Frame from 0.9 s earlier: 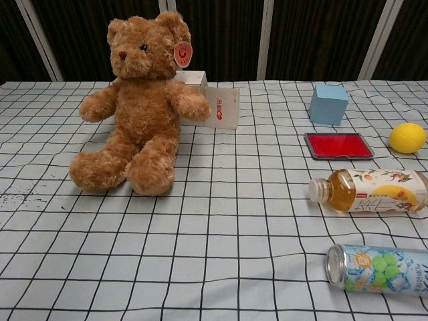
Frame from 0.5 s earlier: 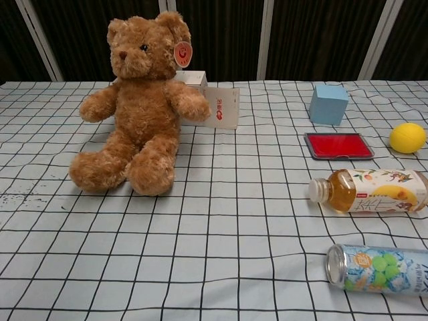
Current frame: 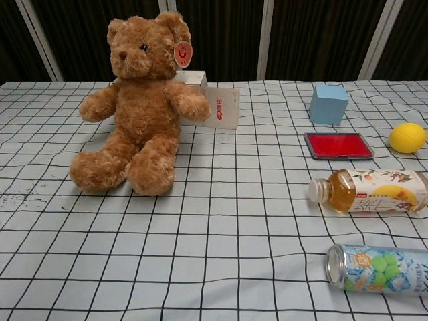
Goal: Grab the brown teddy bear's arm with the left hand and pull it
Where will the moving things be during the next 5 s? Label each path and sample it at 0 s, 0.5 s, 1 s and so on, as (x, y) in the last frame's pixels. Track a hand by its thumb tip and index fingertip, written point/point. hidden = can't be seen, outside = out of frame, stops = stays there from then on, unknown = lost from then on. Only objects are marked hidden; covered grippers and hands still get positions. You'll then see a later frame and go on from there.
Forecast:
brown teddy bear: (139, 107) (139, 107) (139, 107) (139, 107) (139, 107) (139, 107) (139, 107) (136, 107) (132, 108) (137, 108) (128, 107)
five-fingered robot hand: outside outside (48, 98)/(50, 83) (87, 110)/(78, 93) (105, 112)/(94, 95) (106, 107)/(100, 91) (104, 104)/(100, 90) (99, 96)/(94, 83) (97, 92)/(90, 79) (104, 92)/(96, 79) (99, 107)/(96, 96)

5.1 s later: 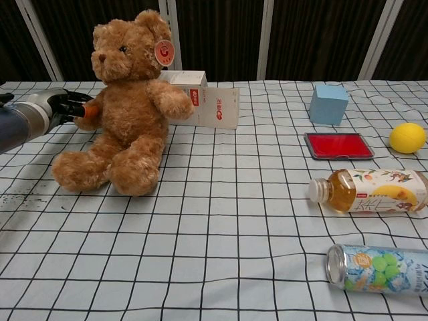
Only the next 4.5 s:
brown teddy bear: (125, 107) (139, 108) (134, 107) (126, 107) (134, 108) (131, 107) (127, 107) (134, 108) (130, 108) (127, 108)
five-fingered robot hand: (98, 111)/(96, 100) (110, 96)/(102, 82) (101, 92)/(93, 78) (99, 111)/(95, 98) (102, 96)/(97, 82) (98, 94)/(92, 80) (98, 111)/(94, 96) (100, 97)/(95, 82) (99, 104)/(94, 86) (103, 115)/(98, 93)

